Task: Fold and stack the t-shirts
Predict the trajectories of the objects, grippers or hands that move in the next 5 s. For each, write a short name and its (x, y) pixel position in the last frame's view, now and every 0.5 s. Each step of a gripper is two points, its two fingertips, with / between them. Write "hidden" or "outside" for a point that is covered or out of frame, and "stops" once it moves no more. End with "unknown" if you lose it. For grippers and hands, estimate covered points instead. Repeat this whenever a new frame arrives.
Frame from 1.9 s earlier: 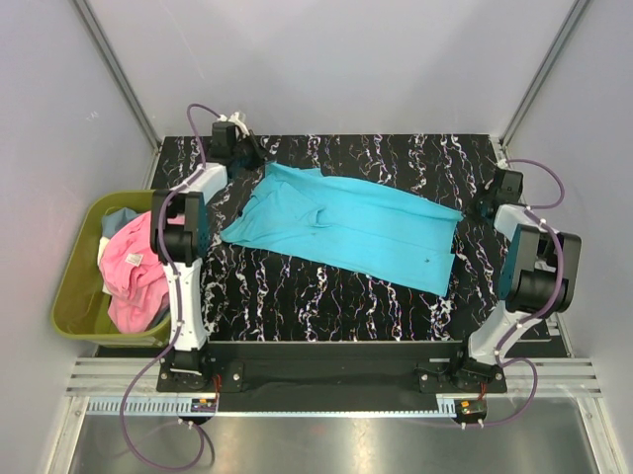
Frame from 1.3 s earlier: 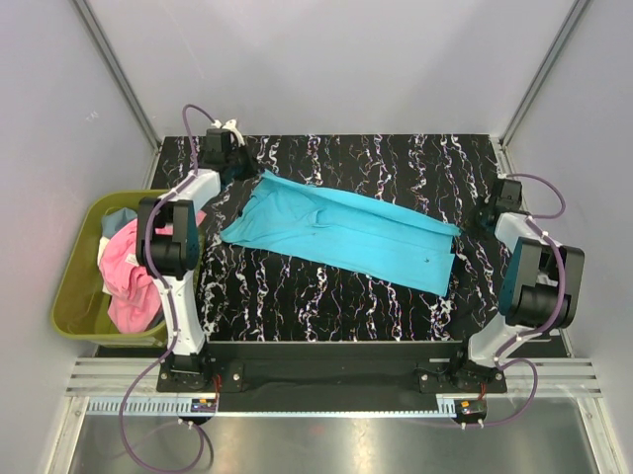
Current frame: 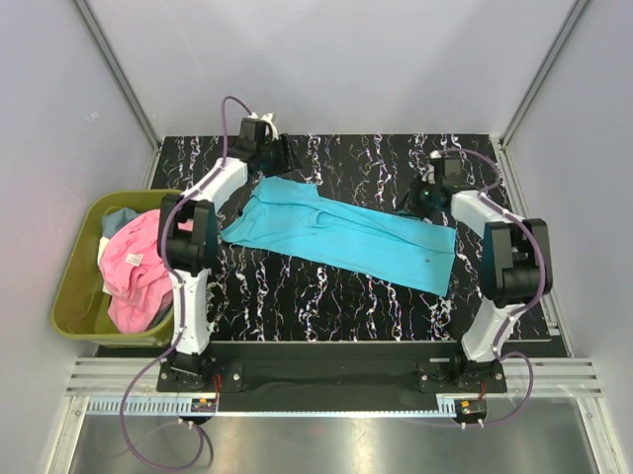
robot's left gripper: (286, 171)/(300, 167) (264, 176)/(280, 172) (265, 177)/(278, 175) (270, 178)/(277, 177) (280, 185)/(280, 185) (277, 181)/(277, 181) (270, 202)/(271, 202) (257, 204)/(264, 203) (297, 193)/(311, 197) (305, 198)/(322, 203) (311, 199)/(318, 201)
robot's right gripper: (396, 211)/(399, 213) (376, 210)/(379, 211) (376, 210)/(379, 211) (376, 209)/(379, 210) (375, 209)/(378, 211) (362, 207)/(366, 208) (364, 225)/(368, 227) (365, 233)/(369, 234) (370, 218)/(374, 218) (375, 213)/(379, 213) (377, 215)/(381, 216)

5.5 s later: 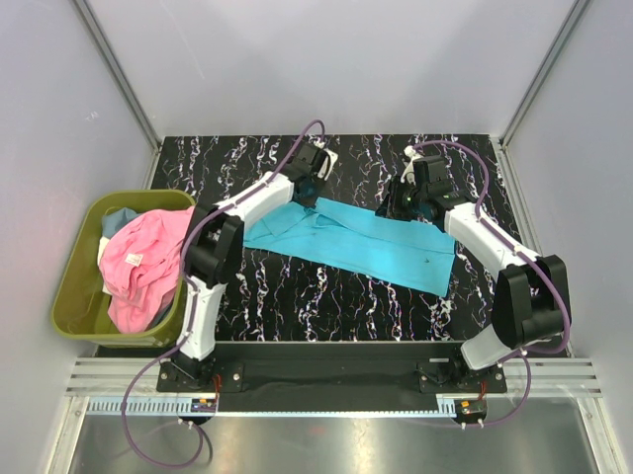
robot's left gripper: (307, 203)/(307, 203) (302, 206)/(302, 206) (285, 223)/(300, 233) (267, 228)/(278, 228) (266, 227)/(279, 224) (267, 230)/(279, 227) (272, 230)/(275, 230) (265, 228)/(265, 228) (258, 221)/(258, 221) stops
robot's right gripper: (377, 214)/(381, 214) (378, 213)/(383, 214) (379, 218)/(383, 219) (336, 226)/(340, 227) (308, 231)/(313, 233) (301, 227)/(306, 230) (299, 226)/(303, 229) (301, 230)/(305, 234) (297, 230)/(302, 233) stops

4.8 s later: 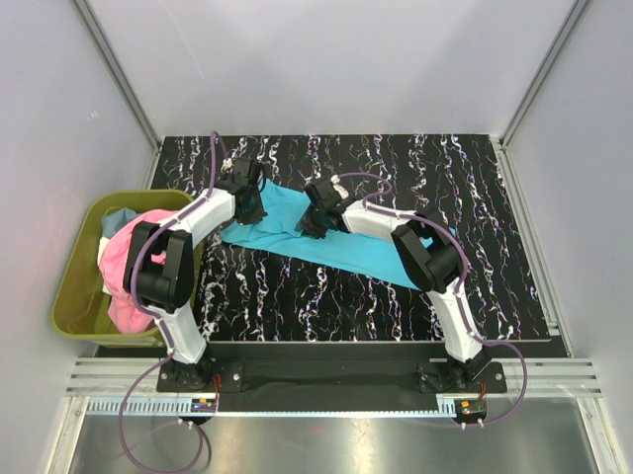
robot's left gripper: (257, 221)/(257, 221) (251, 214)/(251, 214) (244, 230)/(244, 230) (247, 248)/(247, 248) (250, 217)/(250, 217) (240, 200)/(252, 195) (262, 213)/(275, 210) (256, 220)/(269, 217) (267, 184)/(282, 181) (265, 193)/(278, 189) (274, 183)/(287, 177)
robot's right gripper: (298, 230)/(302, 233) (301, 226)/(301, 226) (305, 232)/(305, 232) (300, 238)/(300, 238) (297, 237)/(297, 237) (309, 210)/(311, 212) (307, 220)/(308, 220) (315, 233)/(317, 234) (354, 216)/(358, 218) (430, 250)/(433, 253) (437, 257)/(439, 260)

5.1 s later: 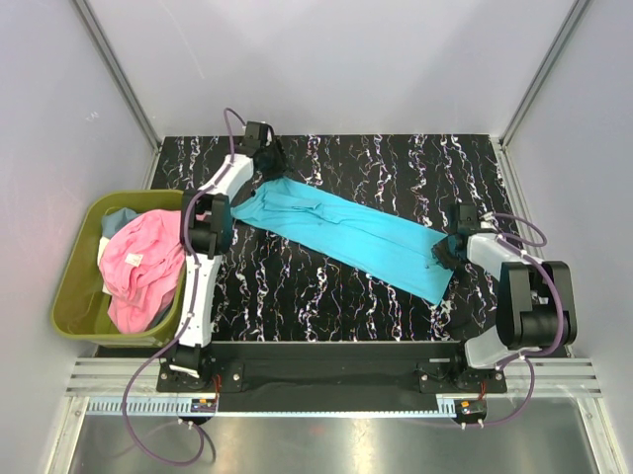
turquoise t-shirt: (349, 235) (349, 234) (351, 234) (351, 226) (348, 220) (343, 223) (343, 238) (338, 238) (331, 231) (327, 227) (327, 227)
robot's left gripper: (282, 176)/(293, 170) (284, 161)/(299, 153) (284, 202)/(284, 202) (280, 204)/(280, 203) (280, 187)/(289, 183) (276, 176)/(292, 172) (272, 204)/(288, 200) (280, 194)/(289, 191) (272, 174)/(282, 169) (278, 172)/(291, 168) (286, 246)/(301, 244)
robot's right gripper: (436, 257)/(438, 261) (426, 243)/(433, 251) (413, 229)/(420, 234) (406, 232)/(413, 236) (392, 260)/(398, 263) (372, 285)/(377, 286) (358, 309)/(365, 311) (359, 278)/(367, 279) (366, 270)/(374, 271) (376, 259)/(387, 260) (384, 272)/(397, 275)

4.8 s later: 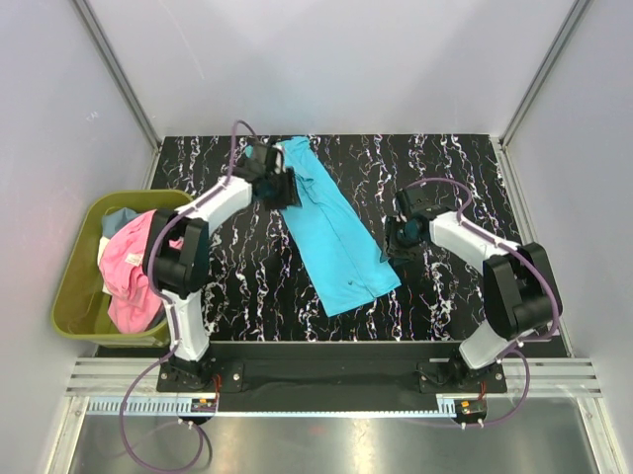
turquoise t-shirt: (327, 227) (327, 227) (324, 235) (327, 238) (329, 241) (329, 238) (327, 233) stops
robot's left gripper: (287, 207)/(301, 205) (284, 262)/(298, 258) (272, 256)/(291, 252) (270, 239)/(287, 235) (289, 201)/(304, 196) (285, 182)/(298, 177) (285, 167)/(297, 160) (285, 172)/(298, 165) (282, 257)/(299, 253) (285, 316)/(301, 312) (294, 320)/(309, 316)
robot's right gripper: (381, 261)/(393, 263) (386, 273)/(398, 277) (391, 294)/(391, 294) (380, 310)/(385, 313) (385, 283)/(392, 285) (378, 268)/(386, 270) (376, 282)/(387, 285) (377, 288)/(387, 290) (380, 290)/(390, 293) (379, 296)/(386, 299) (384, 297)/(389, 298)

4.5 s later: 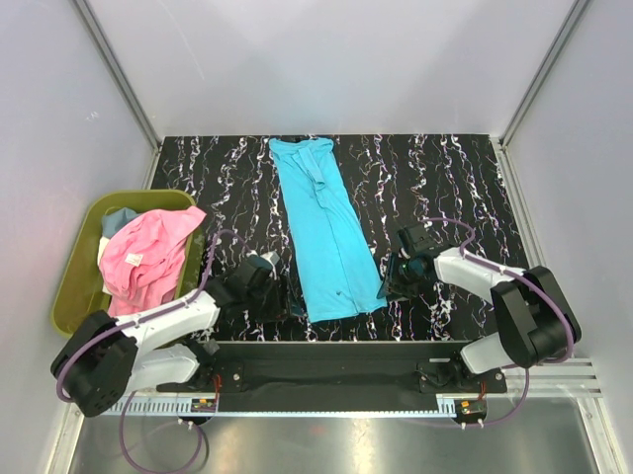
turquoise t-shirt: (327, 232) (327, 233) (327, 233) (325, 236) (322, 239) (321, 237) (320, 229) (319, 215) (318, 205) (318, 199) (318, 199)
robot's left gripper: (286, 317)/(302, 313) (294, 320)/(309, 316) (300, 319)/(312, 315) (306, 321)/(306, 321) (291, 324)/(291, 324) (288, 328)/(288, 328) (291, 296)/(291, 296) (285, 247)/(285, 247) (278, 214)/(278, 214) (280, 201)/(280, 201) (270, 197)/(279, 192)
robot's right gripper: (379, 296)/(386, 299) (384, 297)/(389, 298) (385, 301)/(385, 301) (385, 304)/(385, 304) (372, 312)/(372, 312) (369, 318)/(369, 318) (359, 286)/(359, 286) (355, 235)/(355, 235) (350, 207)/(350, 207) (352, 192)/(352, 192) (348, 183)/(352, 184)

